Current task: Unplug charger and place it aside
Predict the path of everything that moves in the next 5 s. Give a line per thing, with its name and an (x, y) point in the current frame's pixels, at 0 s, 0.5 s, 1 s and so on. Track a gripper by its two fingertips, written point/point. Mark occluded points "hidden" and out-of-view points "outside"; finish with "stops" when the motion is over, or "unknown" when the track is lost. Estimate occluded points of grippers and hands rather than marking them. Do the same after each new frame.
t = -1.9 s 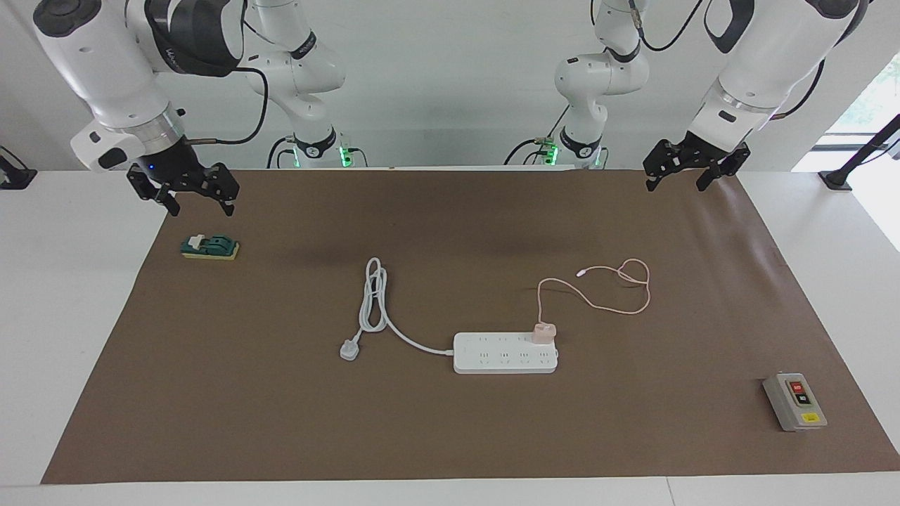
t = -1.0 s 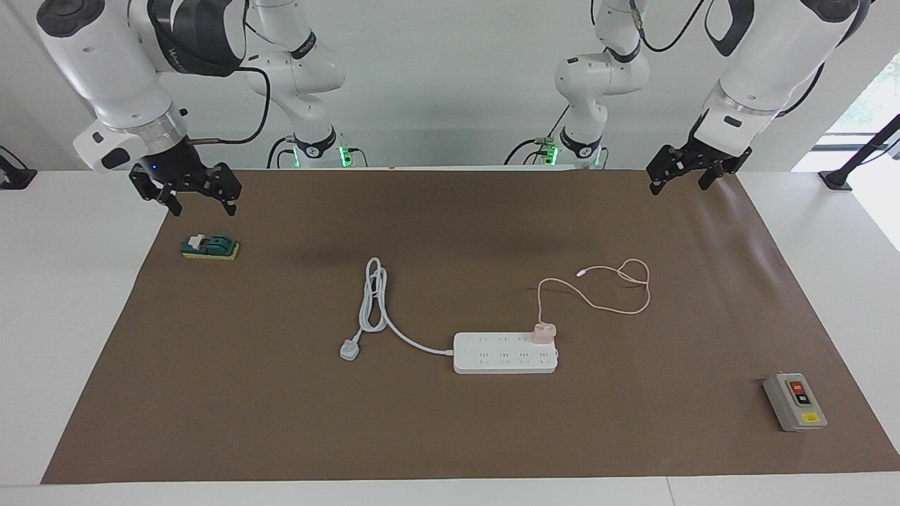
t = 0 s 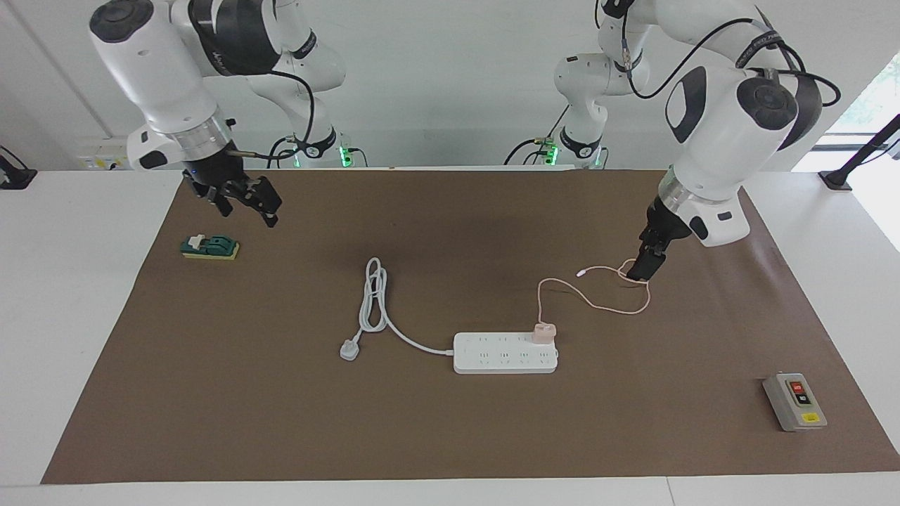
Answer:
robot's left gripper: (637, 274)/(648, 239) (587, 354)/(584, 315) (571, 358)/(564, 320) (561, 354)/(552, 316) (554, 352)/(545, 315) (555, 350)/(548, 319) (551, 345)/(548, 327) (551, 350)/(546, 323) (549, 350)/(545, 327) stops
robot's right gripper: (227, 213)/(269, 223) (340, 236)/(354, 266) (421, 263)/(427, 300) (449, 296)/(450, 335) (446, 308)/(450, 345) (456, 323)/(462, 360) (459, 335)/(465, 371) stops

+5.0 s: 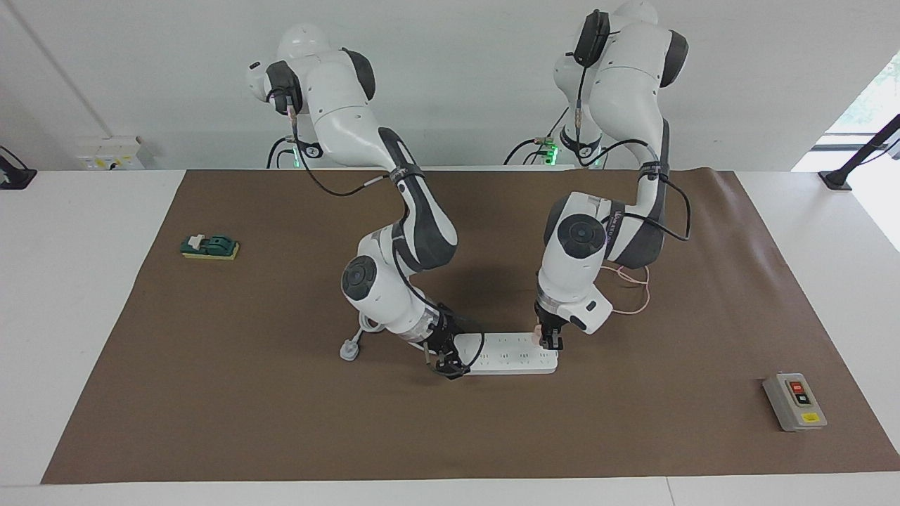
pink charger with cable: (544, 333) (548, 325) (554, 314) (606, 287) (689, 249) (674, 227) (647, 221) (626, 231) (605, 259) (592, 277) (592, 277)
robot's left gripper: (547, 343)/(545, 331) (553, 334)/(551, 322) (559, 323)/(559, 310) (599, 291)/(606, 280) (682, 252)/(692, 244) (691, 210)/(704, 207) (634, 224)/(647, 222) (620, 227)/(638, 225) (636, 221)/(672, 217) (681, 211)/(722, 203) (701, 180)/(744, 172)
robot's right gripper: (461, 337)/(466, 370) (461, 337)/(466, 371) (461, 337)/(466, 371) (461, 337)/(465, 371) (461, 337)/(465, 371) (461, 336)/(466, 373) (468, 338)/(472, 376) (456, 330)/(464, 367) (382, 297)/(407, 327) (295, 254)/(336, 271) (230, 210)/(278, 218)

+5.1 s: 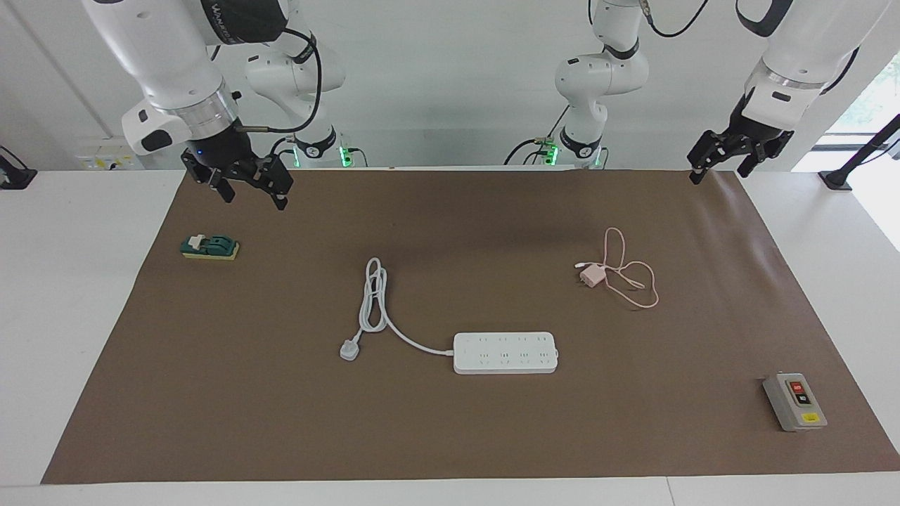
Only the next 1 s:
robot's right gripper: (233, 198)/(281, 205) (241, 185)/(289, 191) (239, 180)/(287, 186)

